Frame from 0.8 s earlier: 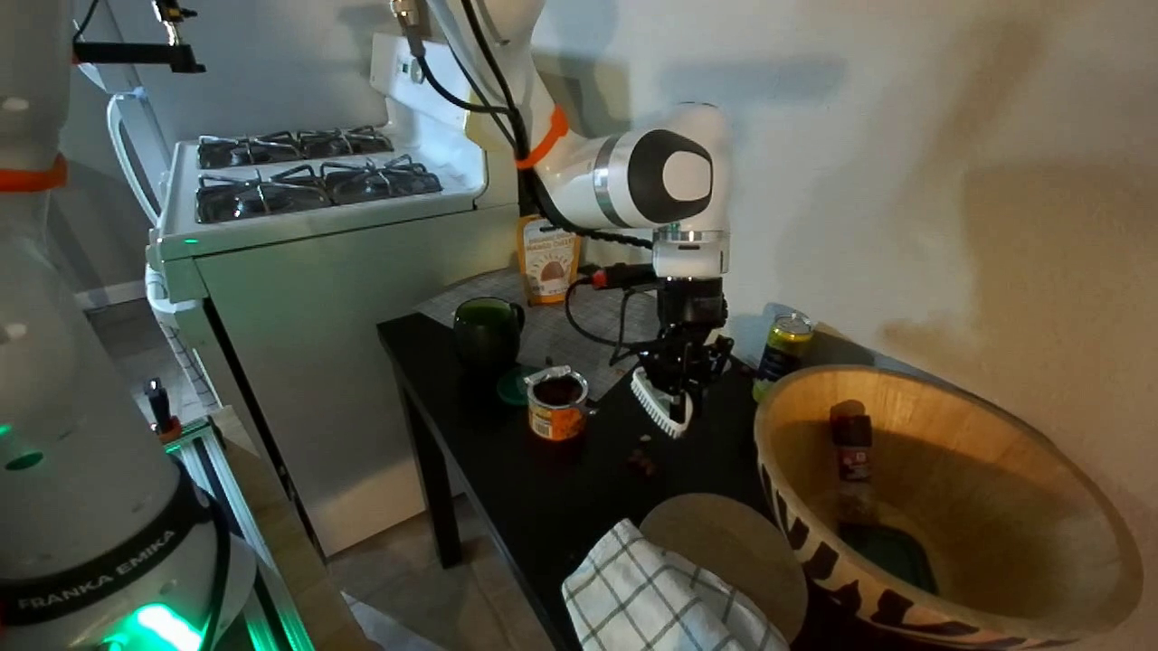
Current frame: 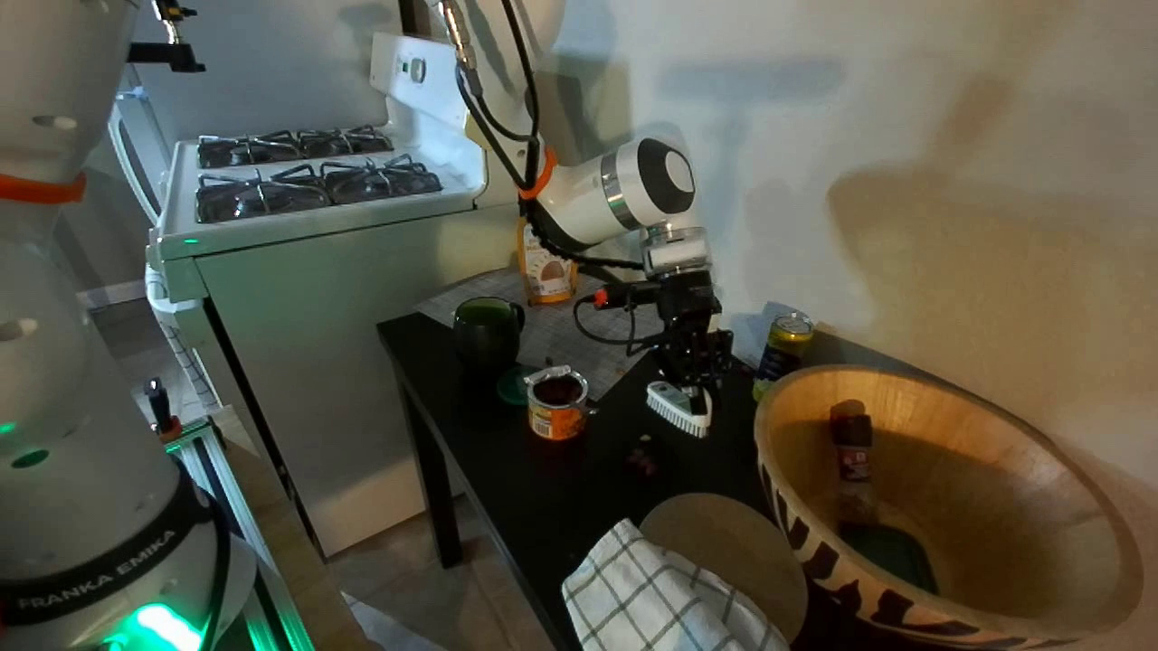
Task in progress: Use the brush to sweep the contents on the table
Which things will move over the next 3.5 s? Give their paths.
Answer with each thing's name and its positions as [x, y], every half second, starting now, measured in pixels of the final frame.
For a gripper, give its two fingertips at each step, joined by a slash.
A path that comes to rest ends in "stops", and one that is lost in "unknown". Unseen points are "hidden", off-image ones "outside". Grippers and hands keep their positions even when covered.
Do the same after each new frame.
white scrub brush: [680, 407] [673, 407] [670, 410] [668, 422] [659, 437] [664, 429] [682, 401] [667, 388]
gripper: [704, 412]/[715, 408] [699, 414]/[710, 410] [694, 414]/[702, 409] [698, 430]/[705, 424] [690, 444]/[696, 439] [692, 441]/[700, 435] [716, 399]/[724, 393] [694, 386]/[702, 380]

